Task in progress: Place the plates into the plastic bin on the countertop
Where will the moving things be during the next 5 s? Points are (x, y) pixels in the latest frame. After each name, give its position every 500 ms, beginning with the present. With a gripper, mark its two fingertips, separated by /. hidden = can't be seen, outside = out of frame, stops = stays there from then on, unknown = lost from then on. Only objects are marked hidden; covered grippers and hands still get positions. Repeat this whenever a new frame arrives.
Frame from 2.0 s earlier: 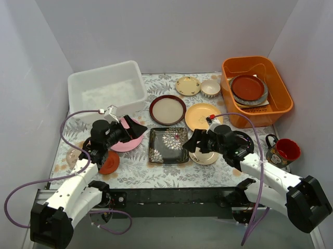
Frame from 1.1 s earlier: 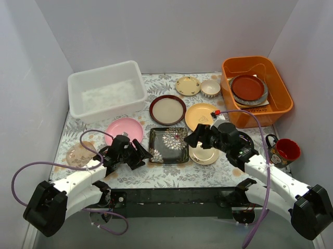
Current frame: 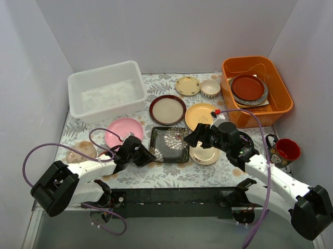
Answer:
black square floral plate: (170, 145) (164, 146) (159, 149) (157, 150) (156, 150) stops
robot's left gripper: (153, 159)/(155, 157) (146, 158)/(148, 157) (141, 161)/(142, 159) (138, 162)/(139, 160) (137, 161)/(139, 160) (138, 163)/(140, 161) (139, 165)/(140, 164) stops
robot's right gripper: (184, 138)/(196, 138) (183, 140)/(195, 140) (176, 147)/(187, 147) (172, 143)/(183, 142) (168, 143)/(178, 143) (165, 141)/(174, 140) (169, 143)/(173, 142) (168, 145)/(172, 145) (169, 143)/(169, 143) stops

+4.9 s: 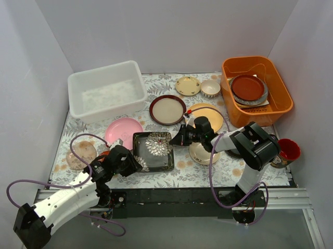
black square floral plate: (153, 151) (154, 149) (154, 146) (155, 142) (156, 139) (156, 136) (158, 131) (161, 124) (158, 109) (143, 84) (122, 70)
robot's left gripper: (138, 168)/(142, 166) (140, 165)/(145, 163) (140, 158)/(145, 156) (147, 146)/(151, 145) (148, 144)/(152, 142) (145, 143)/(149, 142) (145, 142)/(148, 141) (148, 133)/(151, 132) (153, 118)/(156, 117) (144, 88)/(146, 86) (109, 79)/(110, 77)
robot's right gripper: (169, 143)/(169, 143) (170, 141)/(170, 141) (170, 141)/(170, 141) (166, 147)/(166, 147) (160, 158)/(160, 158) (159, 154)/(160, 154) (159, 142)/(162, 138) (167, 134)/(174, 127) (171, 136)/(179, 128) (176, 149)/(183, 141) (177, 153)/(183, 146)

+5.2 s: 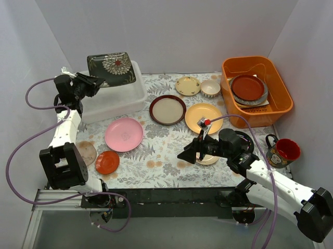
black square floral plate: (111, 70) (113, 81) (113, 88) (112, 93) (112, 96) stops
robot's left gripper: (104, 80)/(104, 78) (106, 92)/(107, 89) (106, 99)/(107, 96) (105, 100)/(106, 98) (104, 100)/(105, 98) (100, 100)/(104, 92) (100, 105)/(104, 95) (91, 97)/(98, 84) (90, 89)/(98, 76) (119, 82)/(130, 73) (145, 127)/(157, 118)
robot's right gripper: (177, 155)/(183, 148) (177, 157)/(183, 150) (177, 158)/(183, 151) (179, 161)/(184, 154) (179, 161)/(184, 154) (179, 161)/(184, 154) (179, 161)/(185, 155) (179, 161)/(185, 154) (180, 161)/(186, 155) (180, 154)/(188, 148) (180, 150)/(191, 147)

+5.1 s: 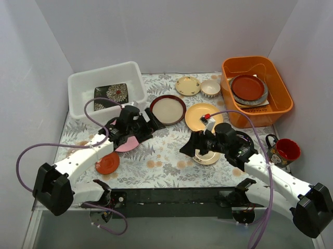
beige plate with dark red rim: (168, 110) (168, 110) (168, 110) (168, 110) (168, 110) (168, 109) (168, 109) (170, 109) (171, 108) (173, 105) (176, 102)
robot's left gripper: (153, 135)/(165, 126) (158, 143)/(170, 131) (161, 138)/(172, 127) (168, 134)/(177, 125) (170, 130)/(177, 122) (169, 128)/(175, 122) (170, 125)/(172, 122) (170, 124)/(172, 122) (168, 123)/(170, 122) (166, 121)/(167, 119) (173, 109)/(173, 108)
robot's right gripper: (180, 150)/(191, 146) (183, 148)/(193, 144) (186, 147)/(195, 142) (188, 148)/(198, 143) (189, 150)/(199, 144) (189, 150)/(198, 144) (189, 150)/(198, 145) (189, 151)/(198, 145) (189, 152)/(198, 147) stops

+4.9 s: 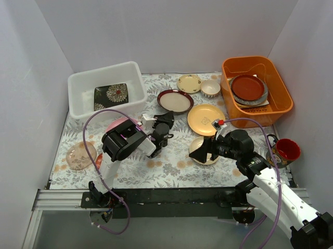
large yellow plate: (207, 120) (211, 122) stops
robot's left gripper: (171, 112)/(172, 111) (172, 112)/(172, 112) (175, 117)/(175, 117) (176, 105)/(181, 103) (172, 113)/(187, 113) (167, 121)/(184, 120) (163, 123)/(180, 123) (161, 121)/(179, 120) (158, 120)/(176, 119) (156, 120)/(174, 119) (155, 120)/(173, 119)
robot's right gripper: (189, 154)/(198, 149) (189, 155)/(198, 149) (189, 153)/(199, 148) (189, 115)/(202, 113) (188, 100)/(199, 100) (190, 98)/(201, 100) (190, 99)/(200, 102) (191, 99)/(201, 102) (186, 102)/(196, 105) (186, 103)/(190, 105) (185, 106)/(185, 106)

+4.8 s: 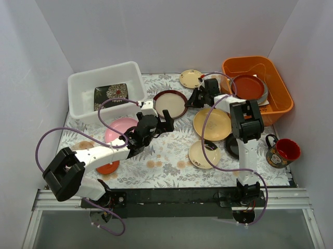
beige plate with dark red rim: (171, 104) (172, 107) (180, 102) (179, 99) (178, 103) (178, 106) (177, 107) (174, 109) (166, 108) (151, 98) (122, 83)
robot's left gripper: (155, 120)/(173, 119) (153, 119)/(170, 116) (150, 117)/(166, 113) (156, 120)/(170, 115) (159, 115)/(169, 109) (164, 114)/(167, 112) (163, 115)/(166, 113) (160, 113)/(163, 112) (152, 116)/(155, 114) (137, 105)/(140, 103) (112, 94)/(113, 91)
robot's right gripper: (186, 106)/(186, 106) (188, 104)/(188, 104) (196, 98)/(196, 98) (197, 94)/(197, 94) (196, 99)/(196, 99) (196, 101)/(196, 101) (194, 103)/(195, 103) (189, 99)/(195, 101) (189, 98)/(196, 100) (189, 103)/(196, 104) (189, 107)/(196, 108)

